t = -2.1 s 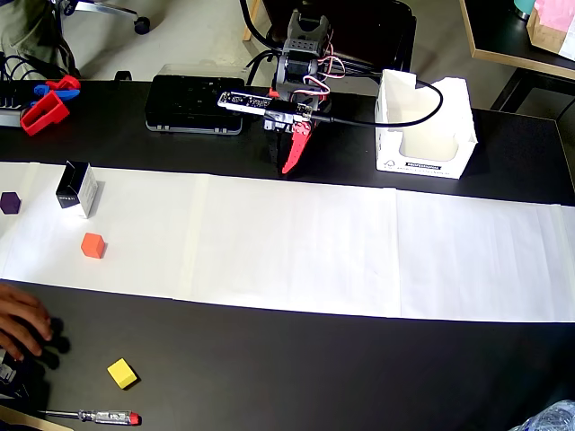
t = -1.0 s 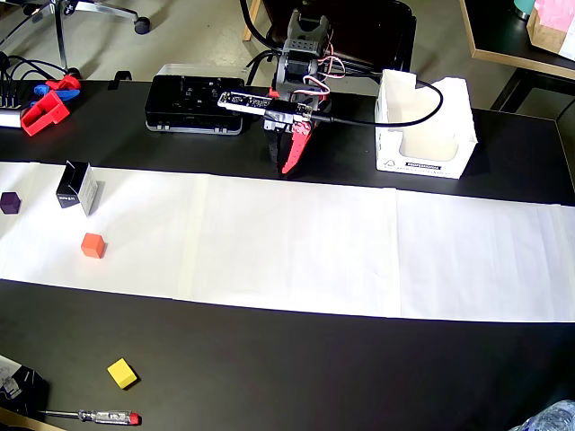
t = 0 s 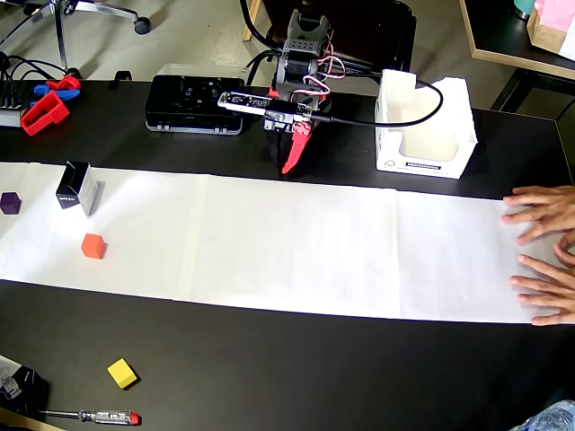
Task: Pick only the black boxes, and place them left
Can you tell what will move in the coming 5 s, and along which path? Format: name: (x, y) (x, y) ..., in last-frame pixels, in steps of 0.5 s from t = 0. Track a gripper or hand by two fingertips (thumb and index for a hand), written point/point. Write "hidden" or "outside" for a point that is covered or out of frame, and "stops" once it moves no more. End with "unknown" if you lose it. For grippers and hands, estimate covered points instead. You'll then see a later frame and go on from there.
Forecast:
black and white box: (76, 189) (79, 190) (82, 190) (85, 190) (97, 192) (112, 193) (125, 194) (138, 195) (156, 197) (174, 198) (191, 200)
black and white box with torn label: hidden hidden hidden (3, 242) (9, 244) (18, 246) (29, 247) (41, 249) (57, 251) (75, 252) (91, 254)
orange cube: (93, 246) (96, 246) (99, 247) (102, 247) (115, 249) (130, 251) (145, 252) (159, 254) (176, 255) (196, 257) (215, 258)
purple cube: (10, 203) (12, 203) (15, 204) (17, 204) (28, 205) (40, 207) (53, 208) (65, 209) (80, 210) (97, 212) (113, 213)
hand on the left: (554, 247)/(518, 258) (560, 247)/(527, 254) (566, 246)/(535, 251) (572, 246)/(544, 248) (573, 237)/(557, 245) (573, 241)/(564, 251) outside (571, 226)/(554, 233) outside outside (573, 229)/(563, 238)
hand on the right: (559, 251)/(518, 242) (563, 250)/(523, 239) (568, 249)/(528, 237) (572, 249)/(533, 234) (573, 246)/(546, 234) (573, 248)/(556, 236) (573, 251)/(562, 245) outside (571, 255)/(552, 226) (573, 234)/(564, 222) (573, 228)/(564, 214)
gripper: (282, 173)/(282, 173) (282, 173)/(282, 173) (282, 173)/(282, 173) (281, 172)/(292, 174) (280, 167)/(303, 171) (273, 158)/(320, 167) (244, 138)/(300, 152) (195, 130)/(261, 152) (164, 146)/(229, 167) (160, 161)/(224, 180) (158, 187)/(220, 204)

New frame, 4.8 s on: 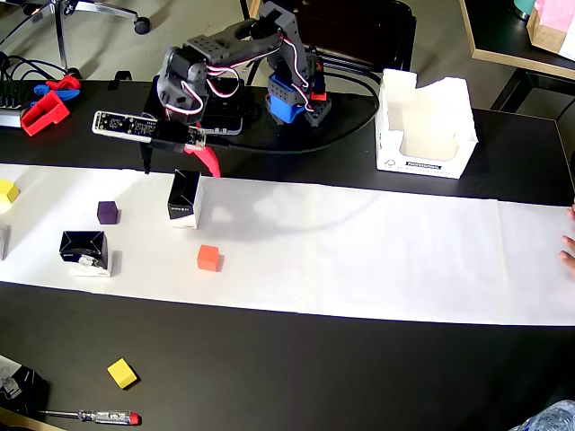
black and white box: (185, 199) (200, 201) (210, 203) (256, 199) (332, 176) (404, 132) (427, 89) (434, 94) (436, 106) (436, 118) (437, 123)
black and white box with torn label: (85, 254) (100, 255) (112, 256) (125, 258) (141, 260) (157, 261) (174, 263) (190, 263) (203, 264) (216, 265) (234, 267)
black and white box: (1, 241) (4, 234) (11, 236) (20, 237) (33, 239) (45, 240) (62, 243) (75, 244) (86, 245) (97, 246) (115, 247)
orange cube: (208, 258) (224, 260) (237, 261) (251, 262) (267, 263) (283, 265) (302, 266) (317, 267) (330, 267) (342, 268) (360, 269)
purple cube: (108, 213) (121, 214) (133, 215) (145, 216) (160, 217) (175, 218) (192, 220) (206, 221) (218, 222) (230, 222) (247, 224)
yellow cube: (7, 191) (19, 192) (29, 193) (39, 194) (51, 194) (64, 195) (79, 196) (91, 197) (102, 198) (112, 199) (128, 200)
hand on the right: (573, 224)/(570, 213) (573, 233)/(555, 215) (573, 233)/(565, 221) (573, 235)/(566, 211) (573, 232)/(563, 208) (573, 237)/(567, 217) (572, 240)/(564, 208) (573, 231)/(565, 211) (573, 227)/(564, 210) (573, 225)/(563, 208) (573, 229)/(567, 214)
gripper: (158, 177)/(221, 194) (168, 195)/(228, 209) (197, 213)/(228, 220) (250, 212)/(270, 218) (322, 189)/(344, 190) (404, 147)/(426, 141) (417, 94)/(438, 90) (423, 99)/(442, 100) (428, 101)/(466, 101) (418, 109)/(468, 90) (319, 144)/(381, 146)

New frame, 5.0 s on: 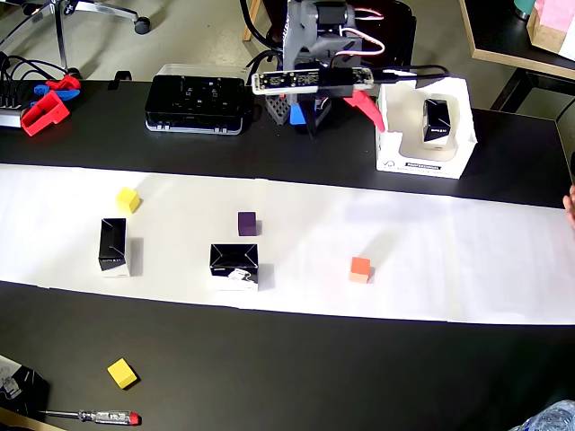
black and white box with torn label: (234, 267) (251, 269) (266, 270) (280, 271) (294, 272) (303, 263) (304, 223) (334, 158) (446, 99) (438, 83) (426, 101)
black and white box: (115, 247) (129, 249) (143, 250) (156, 251) (169, 252) (182, 253) (197, 255) (215, 256) (232, 257) (247, 258) (263, 260)
orange cube: (360, 269) (375, 271) (389, 272) (402, 272) (414, 273) (427, 274) (441, 275) (457, 276) (472, 277) (484, 277) (498, 278)
purple cube: (247, 224) (262, 225) hidden hidden hidden hidden (332, 230) (346, 232) (361, 233) (376, 233) (390, 234)
yellow cube: (128, 200) (141, 202) (154, 202) (166, 203) (177, 204) (190, 205) (205, 205) (221, 207) (236, 207) (250, 209) (264, 210)
hand on the right: (573, 229)/(567, 214) (573, 224)/(563, 207) (573, 227)/(564, 203) (573, 233)/(569, 202) (573, 231)/(568, 201) (573, 225)/(565, 208) (573, 221)/(569, 207) (573, 217)/(566, 201) (573, 220)/(571, 208) (572, 239)/(573, 198) (573, 222)/(567, 207)
gripper: (319, 144)/(381, 146) (291, 166)/(342, 193) (279, 187)/(301, 234) (276, 221)/(281, 273) (292, 247)/(293, 300) (295, 264)/(296, 280) (293, 233)/(305, 246) (327, 178)/(347, 181) (440, 118)/(460, 112) (430, 94)/(447, 95) (412, 109)/(427, 114)

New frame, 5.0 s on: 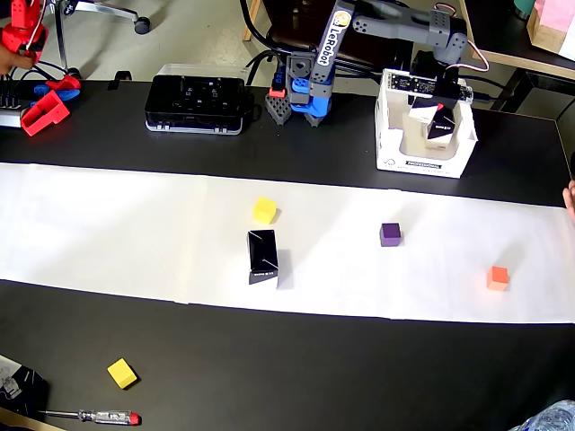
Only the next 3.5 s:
black and white box with torn label: (426, 101) (406, 111) (402, 114) stops
black and white box: (263, 260) (275, 261) (288, 262) (302, 263) (314, 264) (328, 266) (340, 267) (342, 256)
orange cube: (498, 278) (507, 280) (517, 280) (528, 280) (537, 281) (547, 282) (557, 284) (565, 285)
purple cube: (390, 234) (401, 236) (411, 237) (424, 238) (434, 239) (446, 240) (457, 242) (467, 243)
yellow cube: (264, 210) (275, 212) (287, 213) (301, 214) (311, 214) (323, 217) hidden hidden
hand on the right: (573, 222)/(567, 207) (573, 248)/(571, 231) (573, 225)/(569, 207) (573, 219)/(570, 206) (573, 246)/(572, 231) (573, 231)/(567, 213) (573, 226)/(568, 210) outside
gripper: (412, 109)/(427, 114) (399, 107)/(442, 117) (408, 92)/(461, 76) (354, 123)/(423, 113) (324, 169)/(398, 165) (309, 230)/(383, 227) (308, 269)/(379, 267) (329, 266)/(350, 267)

